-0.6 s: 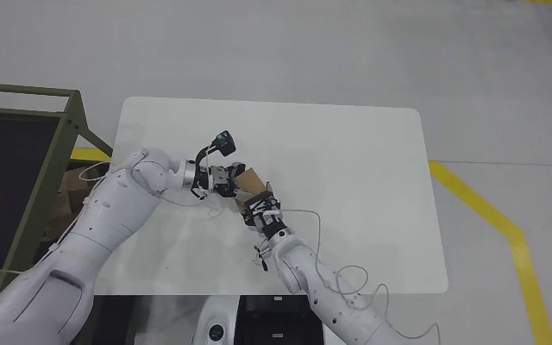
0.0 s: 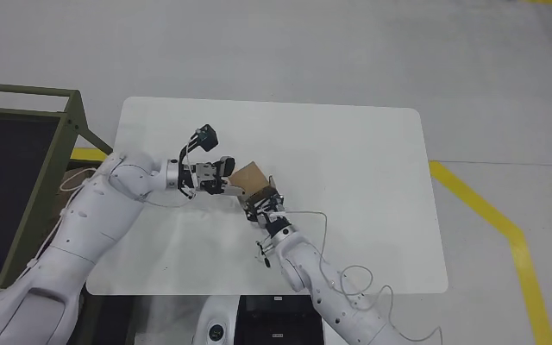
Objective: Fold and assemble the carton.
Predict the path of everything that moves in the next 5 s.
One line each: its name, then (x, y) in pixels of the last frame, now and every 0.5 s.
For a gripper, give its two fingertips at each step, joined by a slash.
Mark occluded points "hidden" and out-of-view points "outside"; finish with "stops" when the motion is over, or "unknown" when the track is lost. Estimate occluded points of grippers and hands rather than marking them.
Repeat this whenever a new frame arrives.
brown cardboard carton: (249, 181) (256, 177) (264, 173) (282, 155) (297, 115) (298, 83) (298, 85) (295, 106) (292, 115) (300, 96) (280, 105)
robot's left gripper: (234, 165)/(243, 195) (203, 149)/(212, 178) (187, 153)/(194, 181) stops
robot's right gripper: (234, 197)/(267, 179) (234, 195)/(269, 175) (239, 189)/(276, 169) (260, 173)/(313, 146) (257, 140)/(348, 95) (248, 116)/(342, 70) (265, 148)/(317, 78) (258, 154)/(330, 76) (258, 152)/(345, 89) (266, 123)/(375, 93) (245, 128)/(337, 88)

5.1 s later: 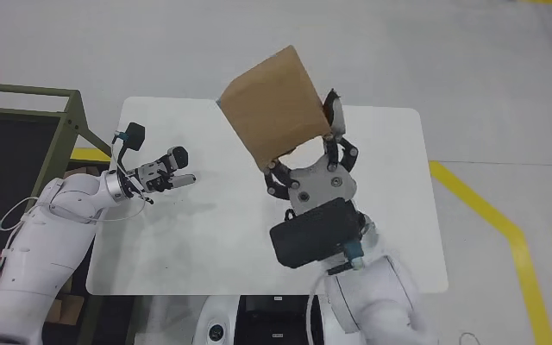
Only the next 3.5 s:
brown cardboard carton: (274, 108) (271, 143) (267, 177) (264, 205) stops
robot's right gripper: (242, 137)/(326, 93) (247, 187)/(294, 145) (254, 231)/(279, 192) (255, 230)/(279, 194) (252, 219)/(273, 190) (253, 222)/(275, 192) (255, 230)/(283, 190) (312, 202)/(369, 163)

